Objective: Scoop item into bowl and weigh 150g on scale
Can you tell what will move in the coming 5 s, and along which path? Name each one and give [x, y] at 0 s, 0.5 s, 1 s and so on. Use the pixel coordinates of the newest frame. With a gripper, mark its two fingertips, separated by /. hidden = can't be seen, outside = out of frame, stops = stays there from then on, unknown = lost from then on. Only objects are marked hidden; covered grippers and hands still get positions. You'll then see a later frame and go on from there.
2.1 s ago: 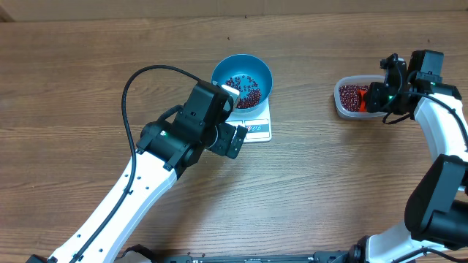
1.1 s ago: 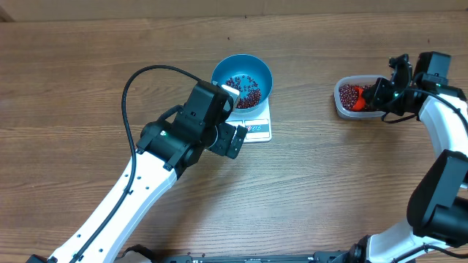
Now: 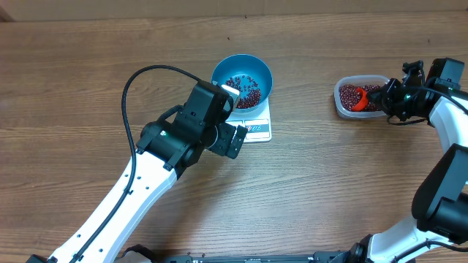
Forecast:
red measuring scoop: [361, 99] [361, 99] [361, 99] [361, 98] [361, 98] [361, 97] [362, 91] [359, 86] [341, 82] [310, 76] [278, 74]
robot's right gripper: [365, 95]/[365, 95] [365, 95]/[365, 95] [365, 95]/[365, 95] [364, 95]/[364, 95] [372, 96]/[372, 96] [371, 95]/[371, 95] [378, 92]/[378, 92] [376, 87]/[376, 87] [355, 81]/[355, 81] [325, 70]/[325, 70] [293, 66]/[293, 66]

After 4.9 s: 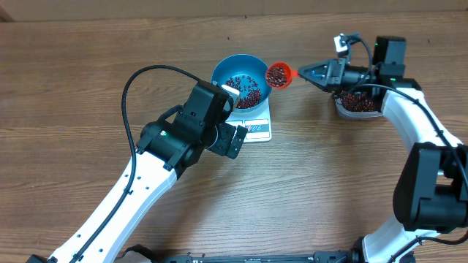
red measuring scoop: [282, 75] [265, 71] [258, 71] [255, 70] [253, 70] [252, 68] [255, 63] [271, 53] [295, 47] [339, 59] [357, 78]
robot's right gripper: [298, 67]/[298, 67] [277, 63]/[277, 63] [274, 63]/[274, 63] [273, 63]/[273, 63] [265, 66]/[265, 66] [265, 67]/[265, 67] [265, 64]/[265, 64] [271, 60]/[271, 60] [314, 40]/[314, 40] [355, 61]/[355, 61] [365, 82]/[365, 82]

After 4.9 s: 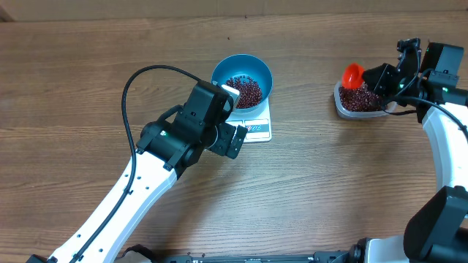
red measuring scoop: [355, 76] [367, 88] [368, 88] [369, 88] [369, 88] [369, 88] [369, 89] [369, 89] stops
robot's right gripper: [364, 76]/[364, 76] [375, 85]/[375, 85] [378, 84]/[378, 84] [377, 86]/[377, 86] [377, 86]/[377, 86] [377, 86]/[377, 86] [377, 86]/[377, 86] [377, 87]/[377, 87] stops

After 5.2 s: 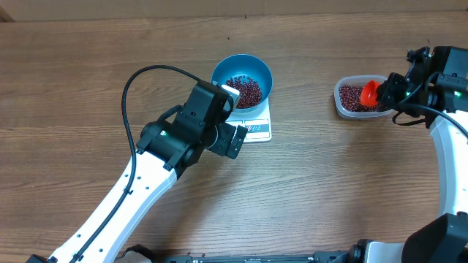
red measuring scoop: [371, 94] [380, 94] [377, 86] [370, 96] [372, 101] [364, 101] [359, 101] [360, 101] [357, 100] [356, 99] [363, 97]
robot's right gripper: [380, 90]/[380, 90] [388, 90]/[388, 90] [379, 83]/[379, 83] [370, 92]/[370, 92] [373, 98]/[373, 98] [358, 98]/[358, 98] [358, 97]/[358, 97] [361, 98]/[361, 98] [359, 96]/[359, 96] [361, 97]/[361, 97] [376, 95]/[376, 95]

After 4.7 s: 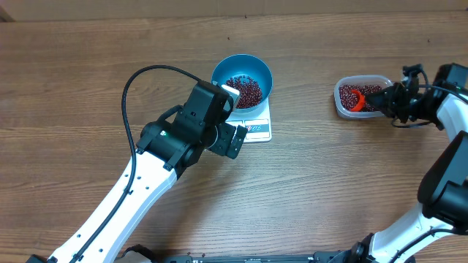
red measuring scoop: [357, 99] [368, 95] [365, 91] [347, 87] [328, 83] [301, 88] [281, 88] [268, 86] [260, 80] [259, 75] [260, 69]
robot's right gripper: [363, 98]/[363, 98] [379, 94]/[379, 94] [378, 91]/[378, 91] [372, 87]/[372, 87] [344, 81]/[344, 81] [315, 83]/[315, 83] [295, 81]/[295, 81] [284, 77]/[284, 77] [273, 70]/[273, 70] [272, 65]/[272, 65] [272, 65]/[272, 65]

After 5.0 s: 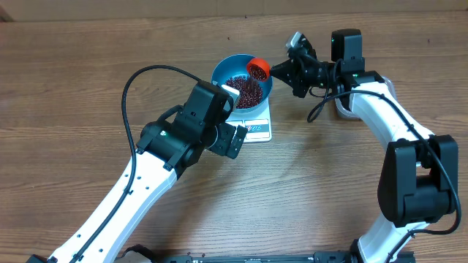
red measuring scoop: [260, 69] [258, 65] [259, 55] [266, 39] [268, 53] [268, 60] [271, 65] [309, 67] [346, 80] [368, 93] [375, 96]
robot's right gripper: [272, 65]/[272, 65] [271, 60]/[271, 60] [270, 59]/[270, 59] [289, 36]/[289, 36] [288, 49]/[288, 49] [287, 54]/[287, 54] [290, 59]/[290, 59] [318, 60]/[318, 60] [361, 79]/[361, 79] [375, 90]/[375, 90] [380, 93]/[380, 93]

